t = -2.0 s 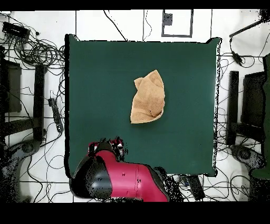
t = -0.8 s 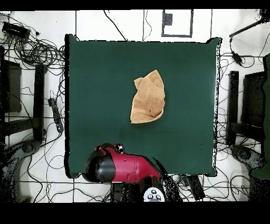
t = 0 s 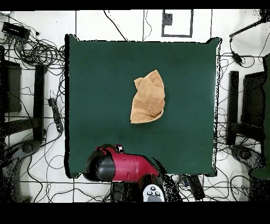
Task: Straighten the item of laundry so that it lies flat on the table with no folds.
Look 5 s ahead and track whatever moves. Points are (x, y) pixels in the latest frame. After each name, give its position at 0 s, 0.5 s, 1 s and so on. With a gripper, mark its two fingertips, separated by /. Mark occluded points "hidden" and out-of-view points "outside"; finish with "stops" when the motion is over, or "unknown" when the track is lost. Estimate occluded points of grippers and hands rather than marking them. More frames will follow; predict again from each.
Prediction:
gripper: (110, 148)/(119, 147) (111, 145)/(119, 144) (115, 139)/(123, 139) (116, 136)/(124, 136) (117, 131)/(126, 131) (123, 123)/(132, 123) (128, 119)/(136, 119) (128, 117)/(137, 117) (129, 113)/(138, 113) stops

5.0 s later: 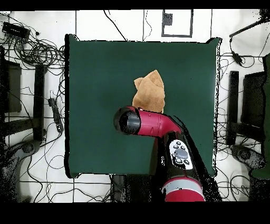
gripper: (129, 111)/(138, 111) (130, 112)/(138, 111) (130, 112)/(139, 111) (131, 110)/(139, 110) (134, 108)/(142, 108) (134, 107)/(143, 107) (135, 107)/(143, 107) (135, 107)/(143, 107) (134, 107)/(143, 107) (134, 107)/(142, 107) (134, 104)/(142, 104)

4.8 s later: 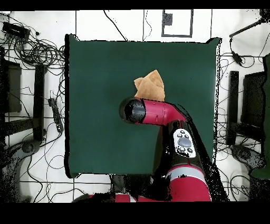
gripper: (134, 104)/(142, 104) (134, 104)/(142, 103) (134, 103)/(142, 102) (127, 104)/(135, 103) (126, 103)/(134, 102) (133, 102)/(141, 102) (130, 103)/(139, 102) (129, 104)/(138, 103) (130, 105)/(138, 104) (130, 107)/(138, 106) (131, 110)/(138, 110)

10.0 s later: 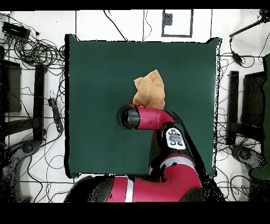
tan towel: (148, 98) (148, 98) (148, 98) (148, 98) (148, 98) (147, 98) (143, 98) (137, 97) (136, 97) (134, 97) (130, 98)
gripper: (131, 109)/(138, 109) (131, 109)/(138, 109) (131, 109)/(138, 109) (135, 109)/(135, 109) (135, 109)/(135, 109) (134, 109)/(134, 109) (128, 107)/(128, 107) (120, 106)/(120, 106) (118, 106)/(118, 106) (117, 106)/(117, 106) (113, 107)/(113, 107)

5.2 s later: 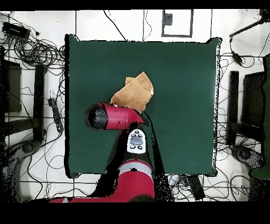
gripper: (112, 107)/(112, 107) (111, 107)/(111, 107) (112, 107)/(112, 107) (108, 107)/(116, 106) (108, 107)/(116, 106) (111, 102)/(120, 101) (123, 89)/(131, 89) (133, 78)/(142, 78) (137, 79)/(145, 80) (136, 83)/(144, 85) (138, 83)/(146, 86)

